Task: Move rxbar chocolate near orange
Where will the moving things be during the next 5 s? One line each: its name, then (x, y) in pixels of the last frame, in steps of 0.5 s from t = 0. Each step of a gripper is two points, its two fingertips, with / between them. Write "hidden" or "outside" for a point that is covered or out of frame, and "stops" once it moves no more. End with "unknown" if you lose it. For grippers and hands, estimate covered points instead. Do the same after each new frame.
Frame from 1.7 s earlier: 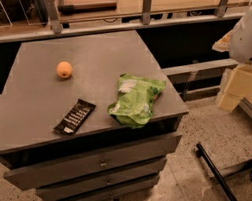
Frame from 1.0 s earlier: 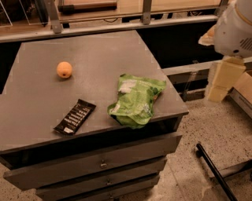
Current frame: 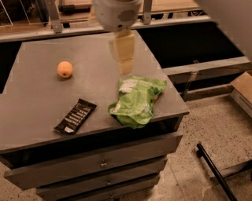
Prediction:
black RXBAR chocolate bar: (75, 117) (75, 117) (75, 117) (75, 117) (75, 117) (75, 117) (76, 117) (77, 117) (78, 117) (87, 100) (95, 84)
robot gripper with yellow fingers: (90, 24)/(126, 77) (81, 33)/(121, 83) (71, 57)/(119, 95) (62, 84)/(116, 110) (55, 99)/(111, 119) (55, 109)/(103, 125) (59, 117)/(94, 127) (64, 120)/(86, 127) (65, 121)/(84, 126) (73, 103)/(93, 110) (82, 86)/(102, 93)

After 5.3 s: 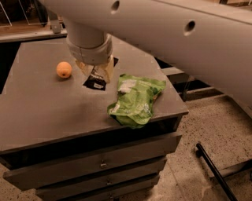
black RXBAR chocolate bar: (101, 73) (103, 54) (101, 47) (99, 53) (98, 62) (93, 69) (85, 72) stops
robot gripper with yellow fingers: (87, 75)/(108, 82) (90, 58)/(110, 66) (91, 50)/(108, 58) (89, 55)/(105, 64) (87, 64)/(102, 73) (82, 68)/(98, 77) (76, 64)/(94, 77) (64, 54)/(95, 77) (64, 53)/(97, 77) (65, 53)/(98, 77) (69, 56)/(98, 77)

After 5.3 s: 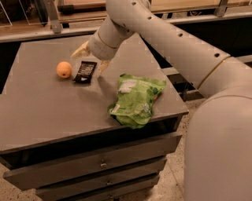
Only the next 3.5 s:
robot gripper with yellow fingers: (71, 58)/(98, 77) (67, 54)/(100, 77) (63, 50)/(102, 78) (63, 50)/(103, 78) (63, 50)/(104, 78) (67, 54)/(104, 78) (74, 60)/(99, 76) (62, 23)/(113, 56)

